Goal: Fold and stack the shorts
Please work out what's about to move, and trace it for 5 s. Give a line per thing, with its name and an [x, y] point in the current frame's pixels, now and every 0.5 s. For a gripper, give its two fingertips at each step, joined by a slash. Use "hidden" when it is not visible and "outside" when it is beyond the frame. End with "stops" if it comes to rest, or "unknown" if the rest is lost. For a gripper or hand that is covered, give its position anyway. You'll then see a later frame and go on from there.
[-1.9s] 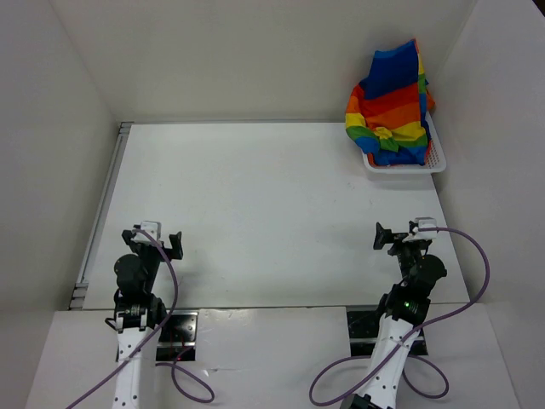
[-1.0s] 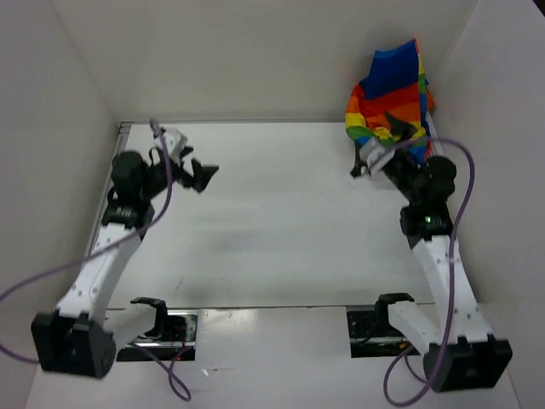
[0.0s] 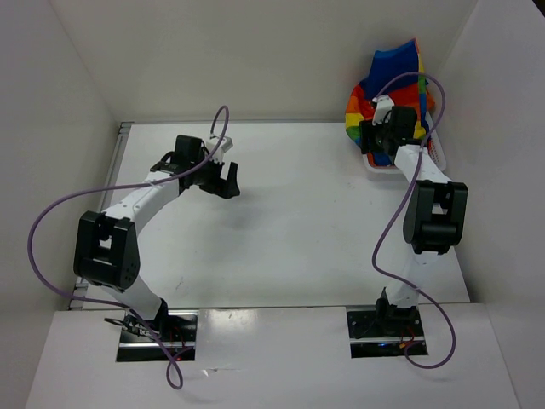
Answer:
rainbow striped shorts: [392, 109] [392, 109] [393, 108] [387, 110] [328, 119] [269, 146] [247, 179] [247, 179] [248, 178] [266, 180] [262, 178]
robot's left gripper: [219, 184]/[239, 193] [218, 185]/[239, 194] [218, 186]/[238, 195] [211, 166]/[234, 177] [183, 149]/[211, 157] [153, 146]/[183, 150] [204, 198]/[227, 210] [198, 229]/[221, 240] [198, 229]/[221, 239] [221, 221]/[241, 234] [243, 231]/[254, 240]
robot's right gripper: [359, 144]/[375, 141] [362, 148]/[370, 146] [366, 146]/[366, 146] [397, 64]/[397, 64] outside [297, 19]/[300, 19] [306, 141]/[329, 139] [289, 192]/[307, 190] [293, 196]/[293, 196] [317, 164]/[317, 164] [310, 160]/[310, 160]

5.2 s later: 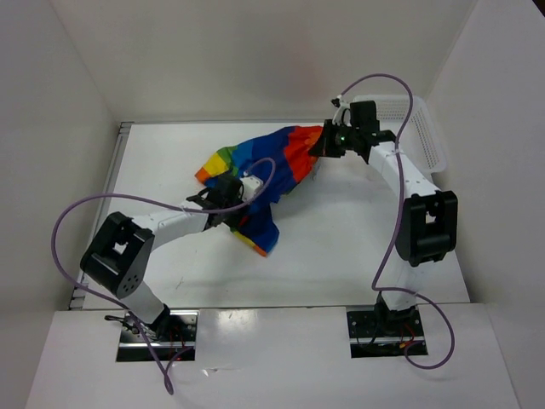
rainbow striped shorts: [260, 177] [254, 136] [232, 121] [246, 141] [254, 174] [260, 213] [260, 213] [260, 212] [239, 144] [208, 102] [226, 168]
robot's left gripper: [239, 218]/[239, 218] [192, 117]/[192, 117] [149, 62]/[149, 62] [171, 88]/[171, 88] [172, 188]/[197, 197] [166, 249]/[193, 259] [184, 257]/[207, 273] [204, 266]/[204, 266] [156, 107]/[156, 107] [20, 17]/[20, 17] [150, 41]/[150, 41]
robot's right gripper: [310, 153]/[310, 153] [304, 95]/[304, 95] [295, 81]/[295, 81] [294, 60]/[294, 60] [317, 159]/[317, 159] [328, 206]/[328, 206] [330, 209]/[330, 209] [330, 209]/[330, 209] [319, 95]/[319, 95] [322, 86]/[322, 86] [305, 104]/[305, 104]

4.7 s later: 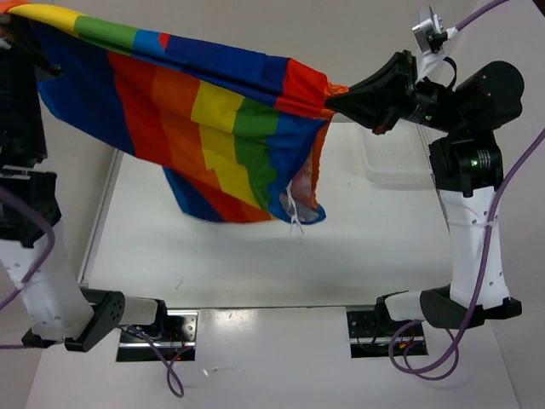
rainbow striped shorts: [196, 112] [244, 201] [263, 195] [268, 193] [266, 191] [258, 185] [255, 185] [253, 185] [250, 172] [247, 145] [244, 169]
robot's left gripper: [25, 1]/[25, 1] [187, 112]/[187, 112] [194, 138]/[194, 138] [181, 124]/[207, 129] [226, 235]/[244, 254] [207, 227]/[207, 227] [170, 230]/[192, 235] [184, 260]/[205, 263] [198, 264]/[199, 264] [167, 143]/[167, 143] [153, 215]/[153, 215]
robot's right gripper: [325, 98]/[325, 98] [309, 128]/[309, 128] [317, 138]/[319, 140] [319, 122]/[335, 126] [333, 184]/[345, 181] [323, 200]/[323, 200] [321, 201]/[332, 194] [325, 208]/[339, 197] [327, 215]/[328, 215] [309, 120]/[309, 120] [310, 211]/[310, 211]

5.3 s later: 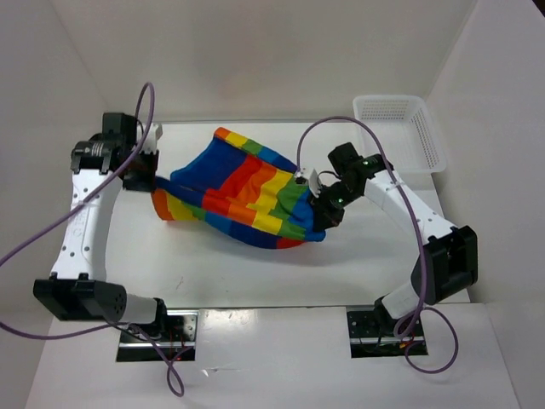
rainbow striped shorts: [243, 194] [247, 176] [256, 173] [259, 172] [260, 170] [261, 169] [261, 169] [261, 169] [261, 169] [259, 174] [256, 179]
robot's left gripper: [153, 190]/[153, 190] [204, 117]/[204, 117] [201, 119]/[215, 122] [195, 123]/[218, 128] [198, 150]/[219, 154] [190, 150]/[212, 154] [187, 141]/[212, 149] [182, 174]/[205, 177] [182, 175]/[205, 177] [195, 185]/[195, 185] [172, 204]/[196, 207]
robot's right gripper: [315, 230]/[315, 230] [338, 180]/[338, 180] [334, 142]/[349, 145] [294, 165]/[294, 165] [317, 170]/[317, 170] [308, 134]/[329, 130] [319, 197]/[341, 194] [317, 195]/[336, 202] [316, 205]/[323, 210] [320, 196]/[320, 196] [325, 199]/[325, 199]

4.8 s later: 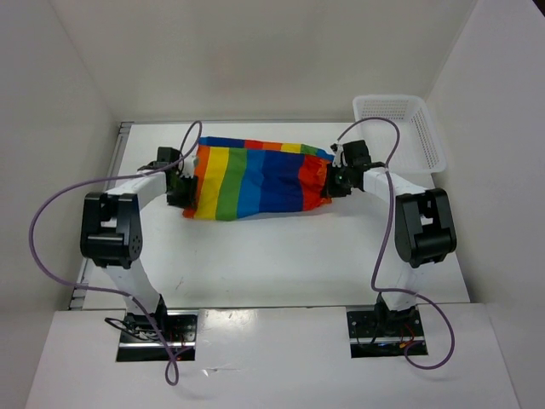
rainbow striped shorts: [257, 178] [254, 181] [259, 181] [269, 178] [277, 175] [262, 180] [253, 185] [251, 186] [251, 185] [251, 183] [244, 182]
robot's left gripper: [185, 207]/[196, 208] [217, 150]/[240, 159] [274, 179]/[286, 186] [270, 160]/[287, 170] [203, 181]/[223, 184] [230, 183]/[232, 184] [235, 183]/[239, 184] [184, 169]/[204, 168] [213, 155]/[235, 161] [222, 186]/[234, 188] [221, 190]/[221, 190]
robot's right gripper: [322, 196]/[322, 196] [326, 198]/[326, 198] [330, 196]/[330, 196] [337, 180]/[337, 180] [345, 170]/[345, 170] [288, 160]/[288, 160] [226, 181]/[230, 176] [195, 173]/[208, 157] [259, 179]/[276, 163] [271, 217]/[283, 206] [275, 211]/[275, 211]

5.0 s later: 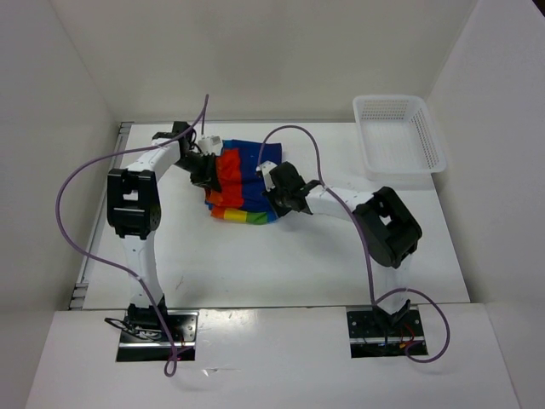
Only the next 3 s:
robot's left gripper: [219, 191]/[220, 191] [207, 187]/[222, 184] [240, 165]/[243, 166] [224, 181]/[231, 183] [215, 136]/[237, 143] [124, 189]/[152, 185] [127, 188]/[156, 185]
robot's right gripper: [275, 210]/[275, 210] [281, 223]/[293, 209] [270, 192]/[270, 192] [276, 214]/[276, 214] [280, 166]/[302, 154] [383, 169]/[415, 166] [386, 201]/[420, 199]

